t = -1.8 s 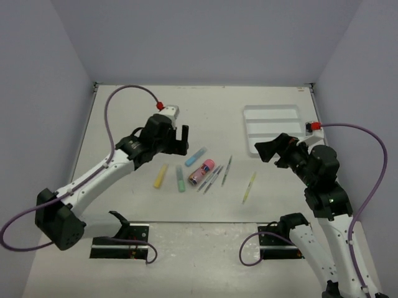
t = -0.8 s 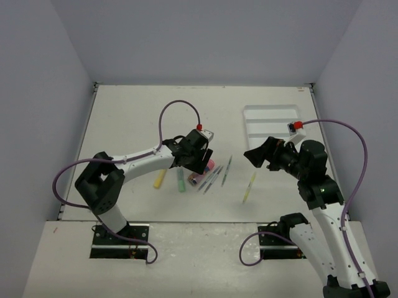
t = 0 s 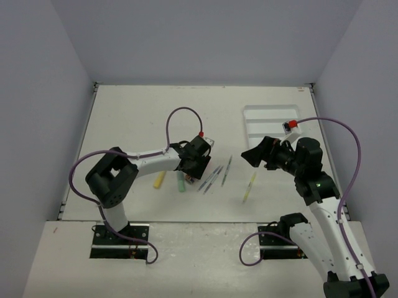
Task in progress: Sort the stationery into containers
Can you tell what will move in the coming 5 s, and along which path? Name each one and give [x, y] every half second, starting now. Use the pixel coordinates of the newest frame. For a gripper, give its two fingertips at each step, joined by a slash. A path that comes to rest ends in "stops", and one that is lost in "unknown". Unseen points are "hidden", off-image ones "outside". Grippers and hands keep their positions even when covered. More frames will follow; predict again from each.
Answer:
pink-capped tube: [198, 171] [218, 159] [227, 155] [244, 134] [262, 111] [270, 104] [272, 110] hidden [271, 115] stops
thin yellow pen: [249, 188] [249, 188] [249, 188] [249, 188] [249, 188] [249, 188] [249, 188] [249, 188] [249, 188] [250, 189] [255, 168]
robot's left gripper: [191, 172]/[200, 176] [211, 154]/[219, 159] [227, 158]/[232, 162] [211, 143]/[227, 148] [164, 137]/[186, 139] [157, 142]/[180, 146] [156, 145]/[179, 150] [147, 150]/[171, 154] [145, 159]/[168, 164] stops
robot's right gripper: [243, 153]/[258, 154] [226, 155]/[236, 155] [226, 145]/[230, 145] [231, 133]/[235, 136] [272, 87]/[275, 95] [275, 98]/[278, 106] [273, 99]/[278, 112] [249, 106]/[261, 120] [252, 169]/[262, 174] [249, 187]/[256, 190] [247, 188]/[247, 188]

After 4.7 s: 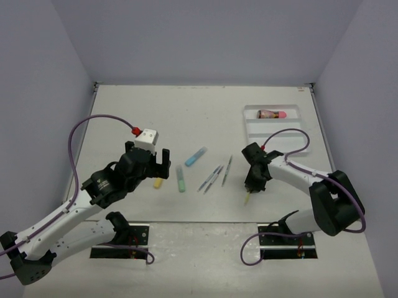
thin yellow pen: [250, 189] [260, 150] [275, 123] [277, 122] [274, 127] stops
thin green pen: [227, 171] [227, 171] [227, 171] [227, 171] [227, 171] [227, 171] [229, 170] [244, 157] [269, 125] stops
robot's right gripper: [249, 191]/[250, 191] [249, 162]/[249, 162] [276, 118]/[276, 118] [275, 113]/[279, 126] [221, 140]/[227, 142] [222, 168]/[229, 169] [225, 172]/[228, 172] [246, 153]/[246, 153] [273, 123]/[273, 124] [255, 119]/[264, 130] [219, 164]/[225, 167]

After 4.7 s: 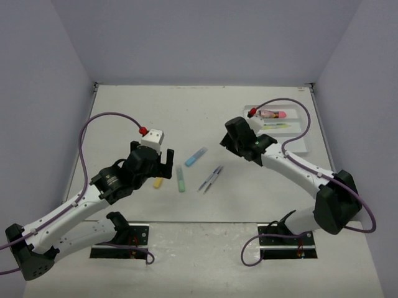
thin dark purple pen: [213, 179] [213, 179] [213, 179] [221, 178] [247, 154] [271, 126] [271, 127] [271, 129] hidden [271, 129] [271, 129]
thin blue pen: [209, 178] [209, 178] [209, 178] [205, 177] [199, 175] [199, 175] [201, 176] [202, 175] [204, 174] [214, 167] [239, 145]
robot's left gripper: [149, 157]/[172, 163] [148, 157]/[171, 162] [148, 157]/[171, 162] [148, 157]/[171, 162] [148, 157]/[171, 163] [149, 158]/[172, 164] [169, 160]/[190, 167] [196, 172]/[207, 177] [205, 172]/[206, 172] [224, 156]/[224, 156] [211, 151]/[229, 157]
robot's right gripper: [225, 141]/[233, 146] [218, 172]/[223, 174] [217, 174]/[222, 176] [218, 176]/[219, 177] [259, 138]/[260, 138] [279, 121]/[279, 123] [267, 108]/[275, 119] [247, 123]/[258, 130] [236, 134]/[247, 140] [216, 148]/[220, 150] [222, 144]/[222, 145]

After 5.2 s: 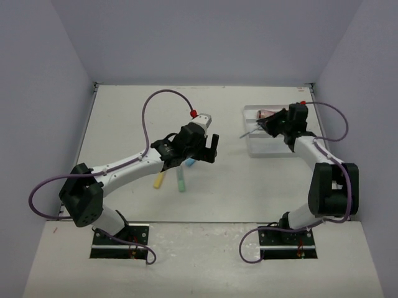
thin blue pen: [254, 130] [272, 121] [275, 126] hidden [275, 126] [275, 126] [275, 126] [275, 126] [275, 126] hidden [275, 126]
blue highlighter: [196, 156] [196, 156] [196, 156] [196, 156] [205, 150] [219, 144] [240, 143] [271, 143] [272, 147] [271, 147] hidden
green highlighter: [180, 179] [180, 179] [180, 179] [180, 179] [180, 179] [180, 179] [180, 179] [180, 179] [180, 179] [181, 178] [189, 172]
robot's left gripper: [195, 147]/[215, 153] [182, 137]/[203, 146] [189, 136]/[205, 147] [199, 152]/[202, 154] [206, 145]/[210, 146] [219, 138]/[222, 137] [194, 130]/[214, 129] [163, 159]/[184, 155] [164, 168]/[185, 165] [177, 174]/[186, 174] [187, 167]/[190, 167]
robot's right gripper: [258, 122]/[258, 122] [282, 116]/[283, 121] [267, 110]/[274, 120] [246, 118]/[256, 126] [219, 151]/[228, 153] [213, 148]/[218, 150] [247, 147]/[249, 149] [268, 144]/[269, 146] [268, 126]/[275, 141] [260, 126]/[270, 138] [222, 149]/[234, 154]

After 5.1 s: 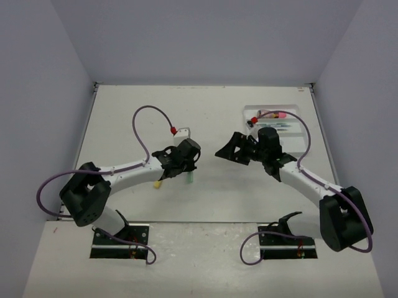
green highlighter: [190, 171] [211, 156] [236, 148] [266, 144] [271, 147] [272, 148] hidden [272, 148] [272, 148] hidden [272, 148]
yellow highlighter: [160, 176] [160, 176] [160, 176] [160, 176] [160, 176] [161, 176] [169, 174] [181, 167] [198, 157] [241, 144] [269, 141]
robot's left gripper: [189, 163]/[192, 163] [202, 146]/[204, 145] [177, 136]/[200, 134] [161, 145]/[183, 149] [156, 162]/[176, 167] [159, 170]/[175, 173] [168, 168]/[172, 168] [186, 152]/[190, 152] [183, 150]/[197, 148] [157, 140]/[179, 136] [153, 145]/[176, 142]
robot's right gripper: [216, 154]/[227, 157] [199, 159]/[202, 158] [216, 146]/[218, 147] [262, 142]/[262, 144] [263, 127]/[270, 144] [251, 122]/[263, 137] [222, 146]/[234, 153] [188, 173]/[198, 172] [186, 163]/[188, 163] [249, 140]/[250, 143] [269, 138]/[271, 142]

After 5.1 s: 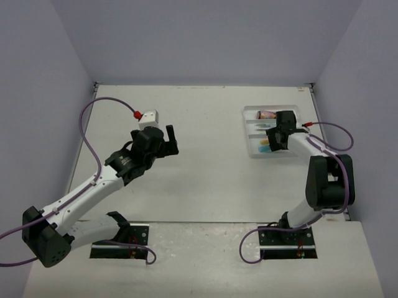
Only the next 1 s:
robot's left gripper: [153, 145]/[175, 142] [143, 144]/[165, 140] [116, 145]/[141, 139]
robot's right gripper: [268, 135]/[271, 145] [269, 112]/[283, 129] [280, 126]/[304, 131]

